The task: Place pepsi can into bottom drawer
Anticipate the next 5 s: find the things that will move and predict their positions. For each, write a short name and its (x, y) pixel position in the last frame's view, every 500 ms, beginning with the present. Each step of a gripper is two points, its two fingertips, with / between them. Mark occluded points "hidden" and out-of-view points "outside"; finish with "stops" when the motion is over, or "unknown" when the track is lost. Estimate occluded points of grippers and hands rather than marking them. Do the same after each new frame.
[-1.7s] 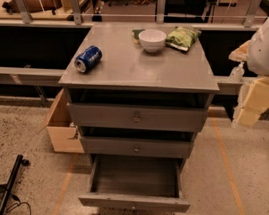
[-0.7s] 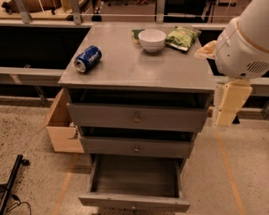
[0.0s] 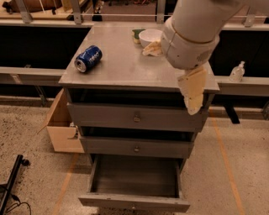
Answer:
robot gripper with yellow fingers: (143, 53)/(192, 113) (112, 46)/(171, 93) (100, 41)/(163, 82) (98, 34)/(160, 70) (96, 27)/(153, 60) (95, 27)/(146, 56) (90, 33)/(139, 55) (84, 37)/(131, 53) (75, 37)/(119, 53) (71, 41)/(113, 57) (71, 49)/(112, 64)

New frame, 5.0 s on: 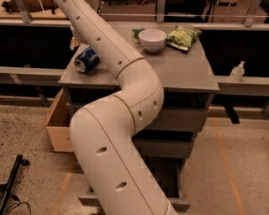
blue pepsi can: (88, 59) (92, 59) (95, 60) (100, 56) (106, 43) (114, 32) (122, 43) (128, 62) (127, 75) (126, 88) (125, 106)
robot gripper with yellow fingers: (71, 49)/(112, 64) (78, 50)/(111, 64) (84, 52)/(109, 64) (91, 49)/(110, 60) (98, 37)/(118, 49) (104, 26)/(125, 39) (112, 37)/(134, 49) (117, 54)/(139, 66) (117, 66)/(139, 78) (117, 77)/(139, 90) (116, 95)/(137, 108)

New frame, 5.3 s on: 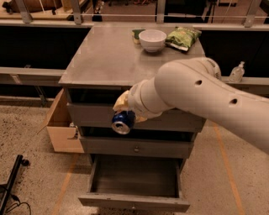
blue pepsi can: (124, 121) (125, 139) (127, 147) (127, 150) (129, 160) (132, 162) (134, 165) (131, 173) (131, 176) (129, 179) (128, 181)
robot gripper with yellow fingers: (114, 110)/(136, 122) (117, 128)/(136, 138) (119, 136)/(137, 147) (121, 140)/(138, 150) (122, 150)/(138, 159) (125, 153)/(140, 161) (127, 157)/(141, 164) (124, 164)/(139, 171) (124, 168)/(138, 175) (123, 172)/(137, 178) (121, 174)/(135, 180)

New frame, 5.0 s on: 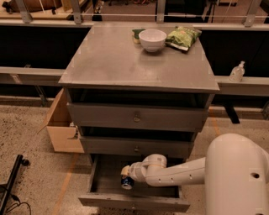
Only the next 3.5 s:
blue pepsi can: (128, 181) (127, 182) (127, 183) (127, 183) (127, 184) (127, 186) (128, 188) (129, 188)
robot gripper with yellow fingers: (121, 174)/(135, 180) (121, 175)/(134, 181) (121, 176)/(133, 182) (121, 177)/(133, 183) (121, 178)/(133, 184) (119, 178)/(136, 186) (115, 177)/(141, 189) (119, 177)/(144, 190)

